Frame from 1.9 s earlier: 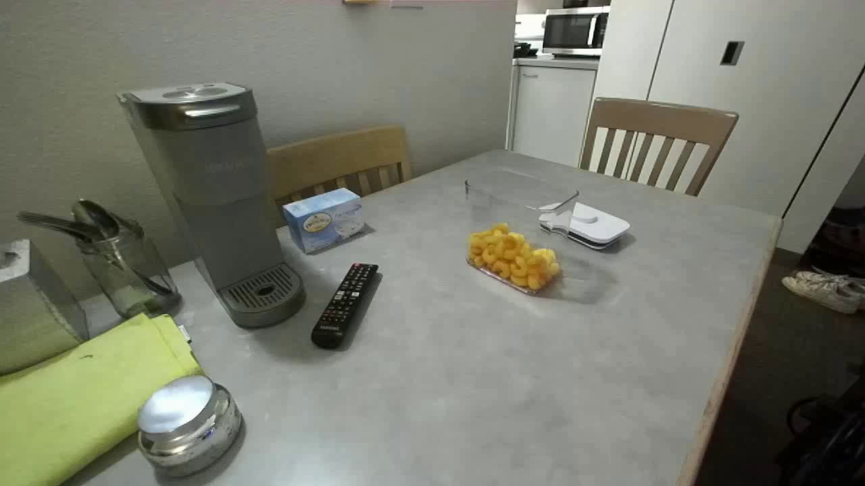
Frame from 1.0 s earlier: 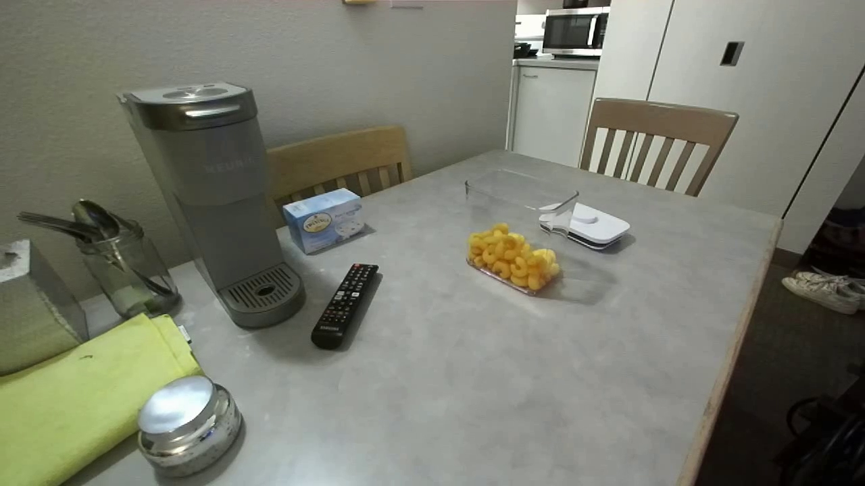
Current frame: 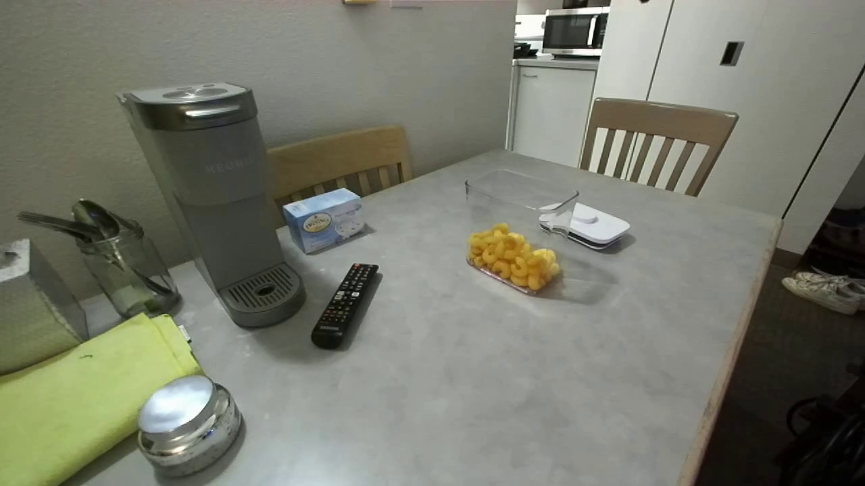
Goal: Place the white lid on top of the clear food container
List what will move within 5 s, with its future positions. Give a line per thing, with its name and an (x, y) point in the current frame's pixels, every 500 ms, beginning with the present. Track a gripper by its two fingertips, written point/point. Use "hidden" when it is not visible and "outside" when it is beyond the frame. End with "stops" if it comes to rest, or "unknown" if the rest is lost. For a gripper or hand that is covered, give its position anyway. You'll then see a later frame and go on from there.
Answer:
gripper: outside (638, 7)/(597, 19) (627, 19)/(583, 24) (616, 27)/(569, 28) (607, 36)/(559, 37) (614, 49)/(569, 45) (614, 81)/(573, 74) (605, 87)/(565, 82) (623, 105)/(582, 106) (606, 134)/(564, 135) (595, 156)/(554, 156)

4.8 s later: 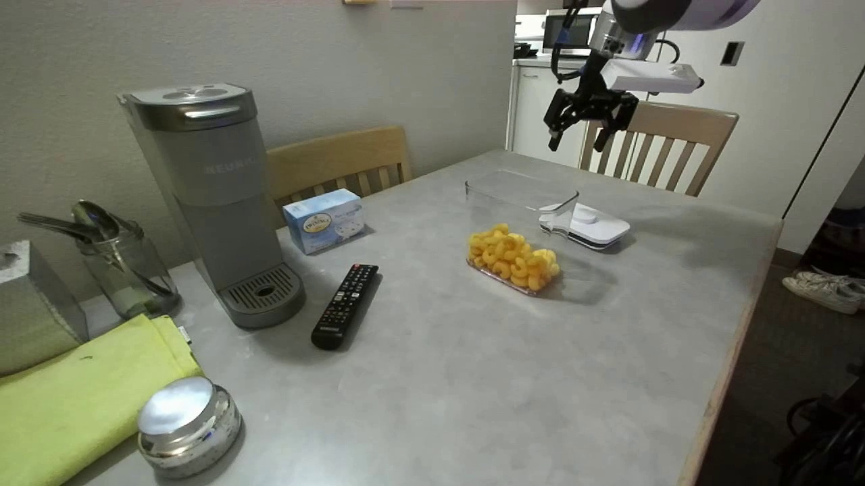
gripper: (595, 148)/(554, 149) (601, 168)/(561, 170) (604, 182)/(563, 183) (590, 194)/(551, 194) (597, 198)/(558, 199) (612, 202)/(571, 205) (616, 211)/(575, 214) (607, 216)/(567, 219) (603, 215)/(562, 218) (603, 215)/(563, 218) (593, 215)/(566, 217)

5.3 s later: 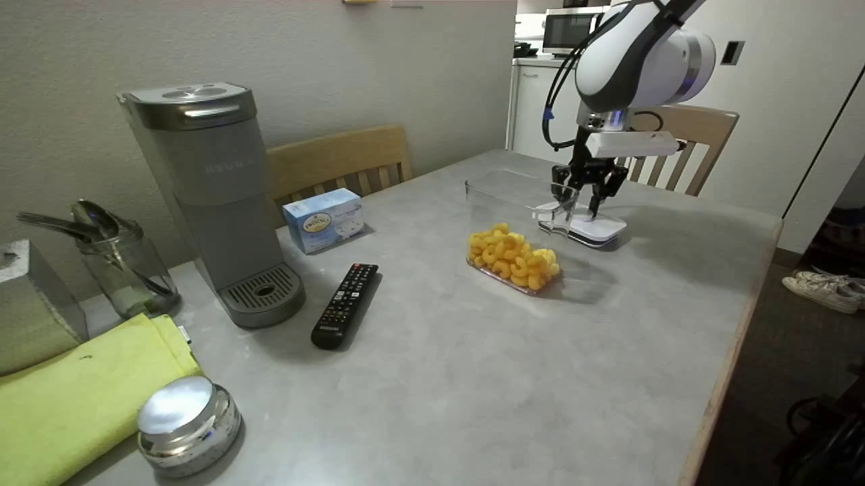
white lid: (580, 221) (579, 220) (573, 200) (565, 163) (566, 135) (568, 112) (558, 94) (544, 88) (552, 96) (540, 116) (526, 138)
gripper: (590, 214)/(567, 216) (590, 214)/(567, 215) (584, 192)/(561, 192) (576, 156)/(554, 157) (578, 126)/(554, 127) (580, 103)/(555, 104) (570, 84)/(542, 84) (556, 79)/(527, 78) (566, 84)/(536, 83) (556, 105)/(526, 103) (542, 127)/(511, 125)

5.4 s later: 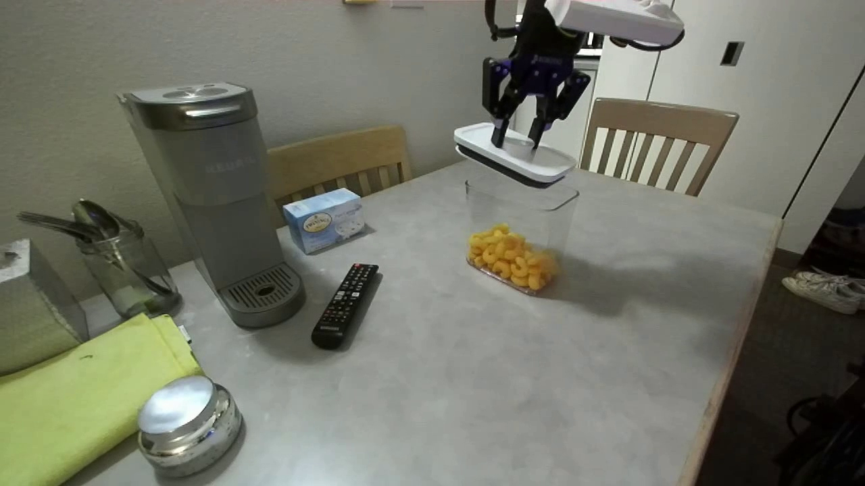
white lid: (514, 155) (508, 172) (511, 162) (522, 158) (521, 165) (519, 176) (512, 178) (510, 176) (515, 172) (522, 176) (525, 180)
gripper: (528, 144)/(498, 143) (522, 161)/(496, 162) (522, 152)/(496, 154) (534, 148)/(505, 149) (534, 153)/(504, 152) (532, 167)/(502, 165) (524, 168)/(495, 169) (523, 166)/(496, 166) (528, 162)/(501, 162) (535, 165)/(508, 166) (540, 171)/(512, 171)

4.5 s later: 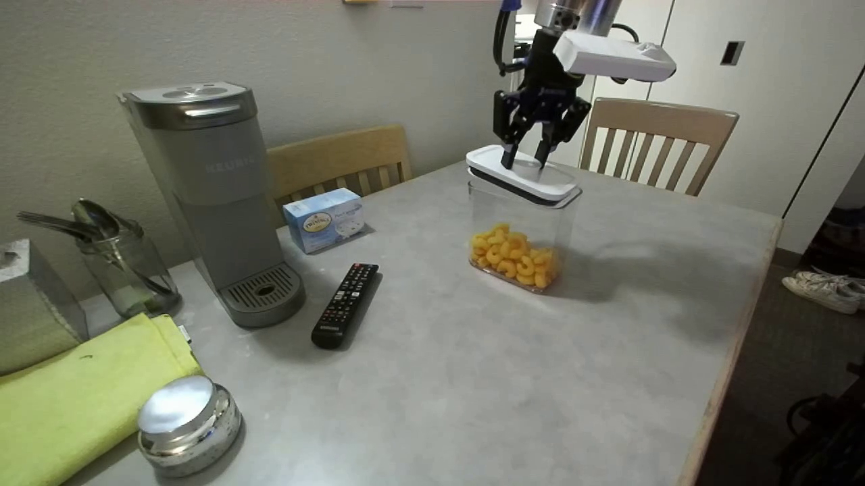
white lid: (522, 175) (525, 180) (527, 184) (530, 189) (537, 191) (544, 193) stops
clear food container with yellow snacks: (522, 231) (523, 231) (524, 234) (526, 237) (532, 238) stops
gripper: (535, 165)/(508, 165) (539, 171)/(511, 171) (541, 174)/(513, 175) (543, 179)/(515, 180) (544, 179)/(515, 180) (558, 180)/(508, 183) (560, 153)/(508, 155) (548, 144)/(523, 143) (546, 174)/(546, 174) stops

